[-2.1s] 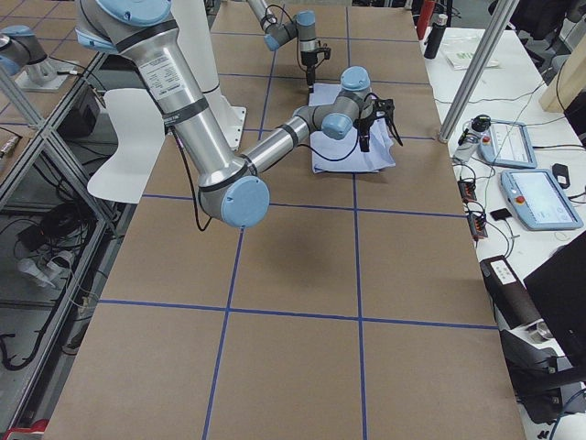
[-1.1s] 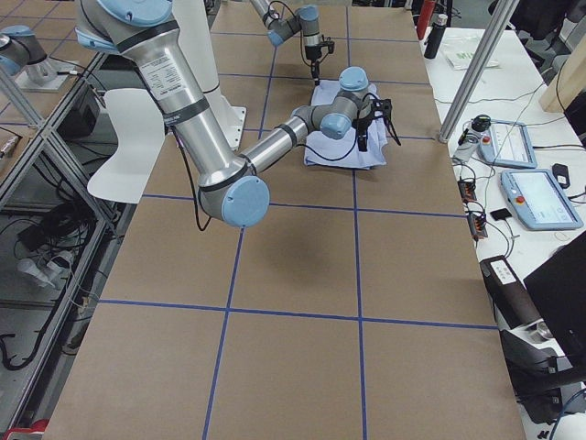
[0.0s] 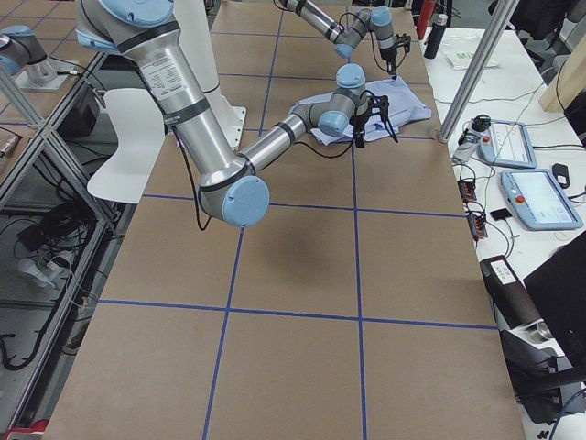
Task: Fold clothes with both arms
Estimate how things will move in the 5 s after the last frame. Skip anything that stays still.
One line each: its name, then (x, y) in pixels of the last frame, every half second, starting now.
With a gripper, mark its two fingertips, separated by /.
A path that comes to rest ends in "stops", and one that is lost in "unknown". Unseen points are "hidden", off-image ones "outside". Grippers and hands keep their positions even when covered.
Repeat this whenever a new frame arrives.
robot's left gripper: (394, 80)/(394, 80) (390, 73)/(388, 80) (372, 58)/(369, 66) (357, 64)/(356, 71) (354, 67)/(352, 74) (353, 68)/(351, 75) (353, 68)/(351, 75) (353, 68)/(351, 75) (348, 70)/(348, 76) (321, 78)/(324, 83) (306, 91)/(310, 96)
robot's right gripper: (362, 127)/(362, 147) (357, 118)/(355, 138) (335, 106)/(328, 124) (325, 113)/(315, 128) (325, 124)/(317, 136) (322, 130)/(314, 141) (323, 132)/(315, 142) (320, 136)/(320, 137) (319, 131)/(319, 131) stops

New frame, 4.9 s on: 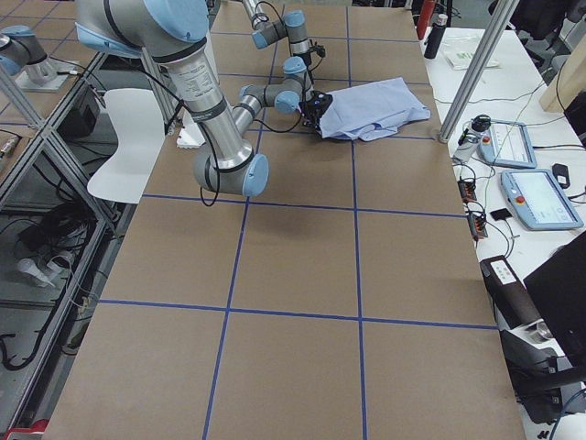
light blue shirt: (363, 111) (363, 111) (363, 111) (363, 111) (363, 111) (363, 111) (363, 111) (363, 111) (355, 114) (347, 117) (338, 120)
robot's left gripper: (307, 90)/(311, 95) (300, 98)/(305, 104) (302, 106)/(303, 107) (304, 104)/(304, 105) (304, 103)/(304, 103) (304, 103)/(304, 103) (304, 103)/(304, 103) (304, 103)/(304, 103) (304, 103)/(304, 103) (302, 101)/(302, 101) (292, 95)/(292, 95)
robot's right gripper: (319, 130)/(319, 130) (323, 125)/(316, 136) (324, 123)/(314, 138) (320, 126)/(310, 140) (317, 127)/(308, 140) (317, 130)/(309, 141) (317, 131)/(310, 141) (316, 132)/(312, 139) (315, 134)/(314, 134) (312, 131)/(311, 131) (283, 124)/(283, 125)

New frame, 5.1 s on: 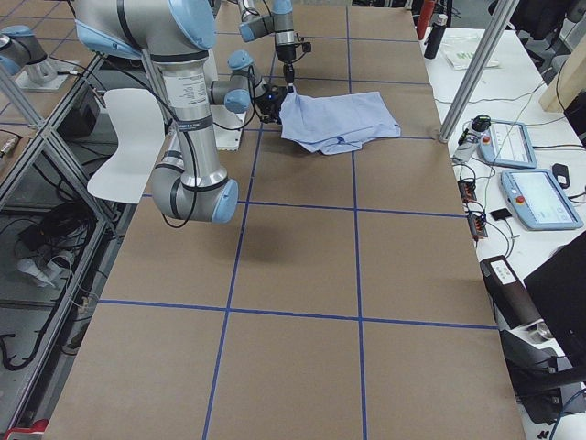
light blue shirt: (337, 120) (324, 119) (330, 120) (338, 121) (344, 121) (349, 120) stops
robot's left gripper: (291, 93)/(291, 93) (279, 81)/(279, 81) (291, 77)/(291, 77) (322, 78)/(322, 78) (346, 78)/(346, 78) (358, 88)/(358, 88) (370, 91)/(370, 91) (375, 87)/(376, 91) (357, 66)/(357, 72) (331, 33)/(326, 41) (328, 4)/(320, 13)
robot's right gripper: (280, 123)/(279, 123) (271, 111)/(271, 111) (293, 102)/(293, 102) (327, 99)/(327, 99) (351, 105)/(351, 105) (362, 108)/(362, 109) (368, 116)/(368, 116) (376, 107)/(374, 115) (380, 99)/(376, 114) (375, 128)/(378, 145) (368, 182)/(378, 204)

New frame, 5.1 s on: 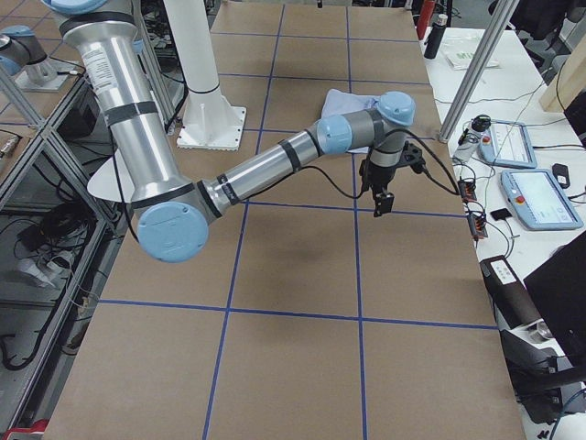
robot's left gripper: (329, 1)/(321, 10) outside outside outside outside outside stops
robot's right gripper: (364, 193)/(376, 216) (325, 248)/(333, 279) (303, 265)/(305, 298) (307, 262)/(308, 293) (307, 260)/(308, 291) stops

